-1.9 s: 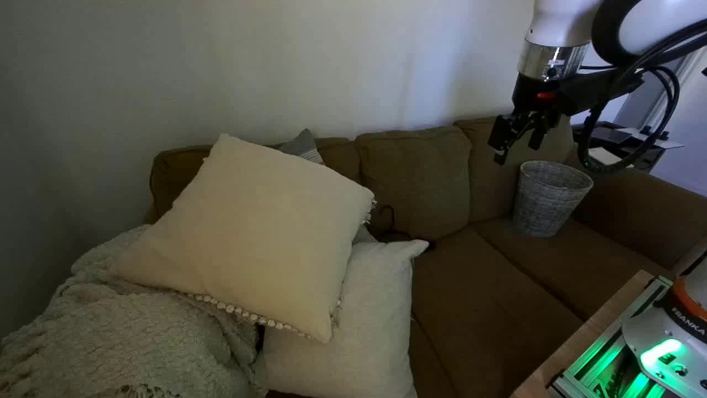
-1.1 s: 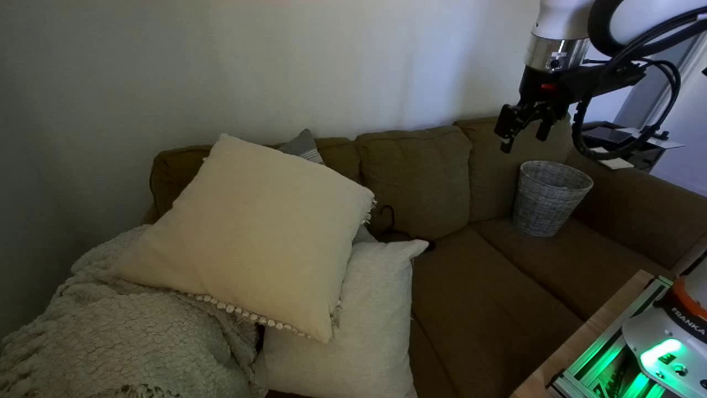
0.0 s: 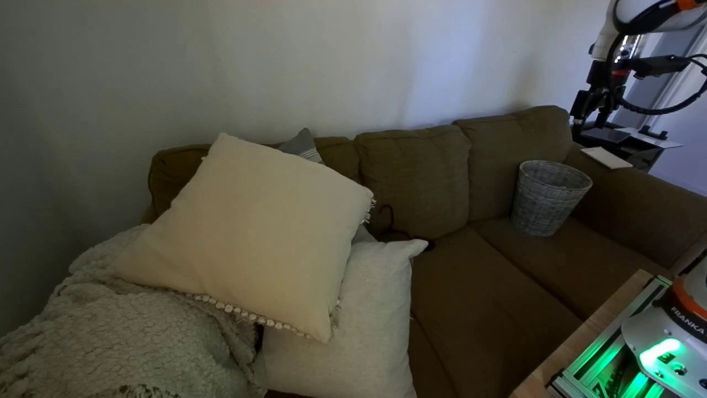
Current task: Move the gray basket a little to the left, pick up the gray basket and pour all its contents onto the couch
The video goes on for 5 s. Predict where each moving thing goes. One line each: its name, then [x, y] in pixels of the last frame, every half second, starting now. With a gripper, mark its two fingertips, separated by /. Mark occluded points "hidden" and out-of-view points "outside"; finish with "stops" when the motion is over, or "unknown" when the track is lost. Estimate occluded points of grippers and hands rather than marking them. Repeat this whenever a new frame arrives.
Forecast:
gripper: [599, 128]/[578, 134] [599, 119]/[577, 122] [628, 103]/[604, 104] [597, 119]/[577, 125] [596, 148]/[576, 159] [588, 151]/[568, 163] [555, 156]/[540, 168] [533, 175]/[524, 185] [534, 180]/[526, 190] [533, 175]/[525, 185] [549, 168]/[537, 179]

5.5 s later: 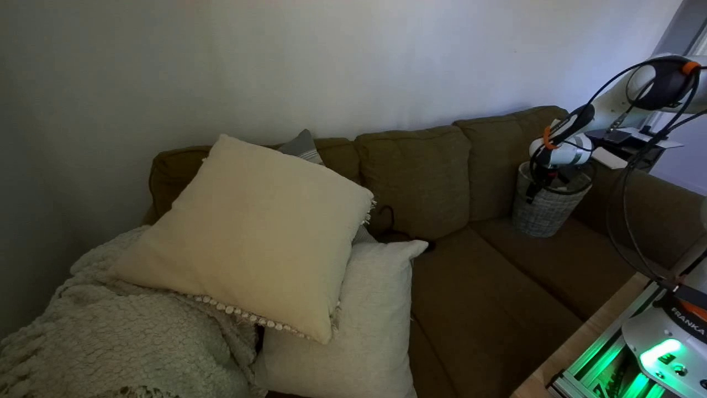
gray wicker basket: [549, 197] [549, 197] [548, 198] [528, 200] [509, 209] [499, 220] stops
gripper: [540, 195]/[531, 203] [538, 197]/[534, 200] [537, 195]/[536, 196] [527, 193]/[526, 194] [512, 200]/[513, 201] [517, 180]/[522, 189] [546, 166]/[544, 176] [542, 187]/[532, 192] [532, 205]/[519, 204] [520, 205]/[513, 204] [516, 203]/[514, 203]

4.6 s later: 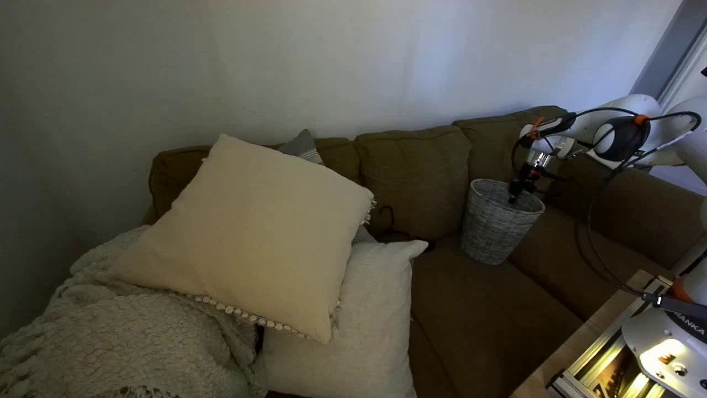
gray wicker basket: [499, 220] [497, 216] [501, 203] [507, 193] [503, 199] [499, 205] stops
gripper: [518, 205]/[513, 204] [515, 203]/[514, 202] [511, 174]/[510, 175] [518, 127]/[518, 128] [553, 69]/[550, 74] [575, 116]/[567, 127] [541, 161]/[536, 171] [523, 163]/[514, 174] [524, 163]/[514, 174] [525, 164]/[510, 174] [521, 175]/[505, 184]

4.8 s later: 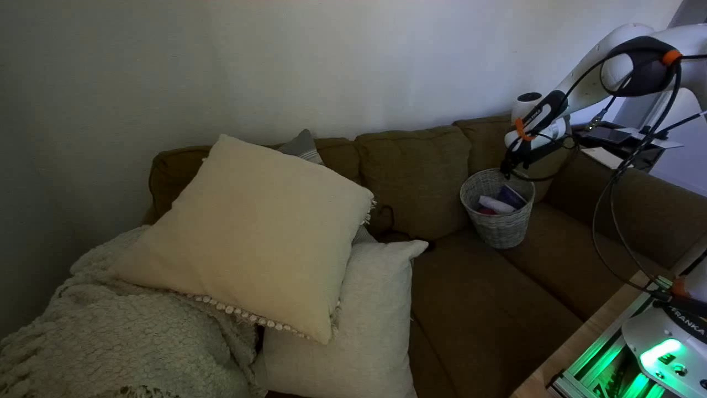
gripper: [525, 168]/[509, 177] [522, 178]/[504, 186] [526, 181]/[509, 189] [520, 182]/[514, 185] [517, 184]/[514, 185] [517, 174]/[514, 178] [516, 173]/[515, 175] [523, 175]/[516, 182] [524, 175]/[511, 185] [519, 181]/[512, 185] [516, 183]/[513, 184]

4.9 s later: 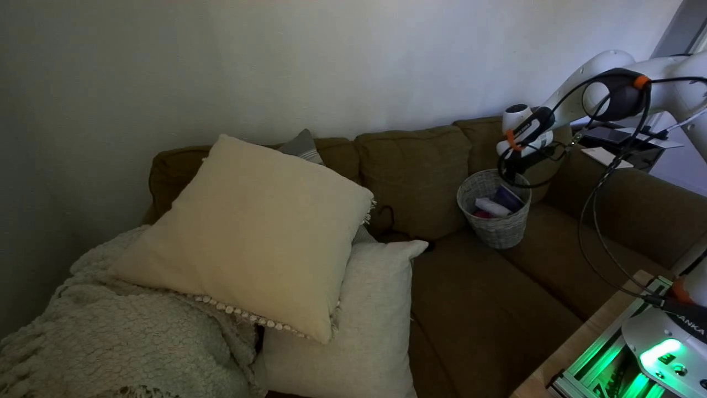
gray wicker basket: [495, 207] [499, 196] [523, 163] [545, 120] [550, 106] [547, 105] [542, 112] [555, 114] [571, 113] [587, 103] [585, 86]
purple book: [507, 200] [511, 191] [536, 158] [558, 121] [563, 108] [561, 105] [556, 107] [557, 118] [560, 136] [485, 213] [469, 260]
white cloth: [492, 207] [496, 197] [522, 164] [544, 123] [549, 110] [547, 108] [544, 113] [554, 129] hidden hidden [464, 229]
red cup: [483, 216] [487, 206] [512, 175] [533, 138] [538, 127] [538, 127] [540, 131] hidden hidden hidden [489, 227]
white plush toy: hidden hidden hidden hidden hidden hidden hidden [580, 116] [582, 128] [495, 225] [458, 241]
gripper: [516, 183]/[513, 184] [519, 174]/[517, 175] [544, 136]/[542, 137] [569, 88]/[566, 90] [572, 61]/[569, 64] [566, 71]/[564, 74] [547, 70]/[546, 74] [559, 72]/[559, 75] [568, 75]/[568, 78] [554, 73]/[555, 76] [540, 64]/[541, 66]

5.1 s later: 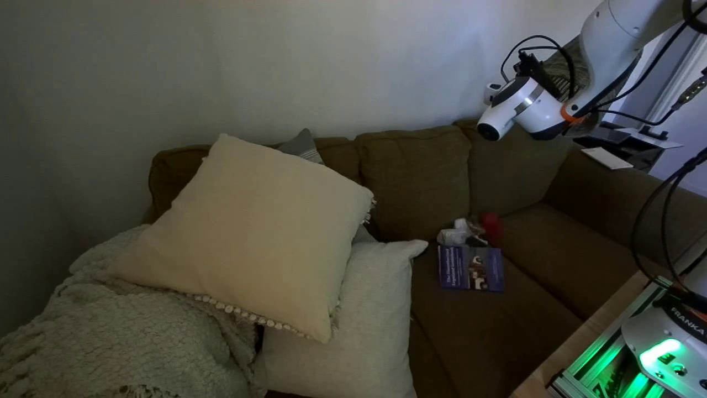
gray wicker basket: [583, 82] [569, 72] [549, 97] [562, 121] [568, 154] [572, 174] [573, 187] [575, 213] [593, 217] [599, 226] [609, 237]
purple book: [471, 269] [461, 281] stops
white plush toy: [454, 238] [464, 252] stops
black remote: [475, 242] [450, 284] stops
gripper: [539, 62]/[540, 65] [523, 60]/[524, 62] [542, 51]/[542, 55] [566, 76]/[566, 79] [562, 125]/[561, 127] [581, 138]/[581, 141] [576, 147]/[576, 149] [586, 184]/[585, 186] [610, 188]/[609, 190] [609, 194]/[608, 195] [606, 206]/[606, 207]

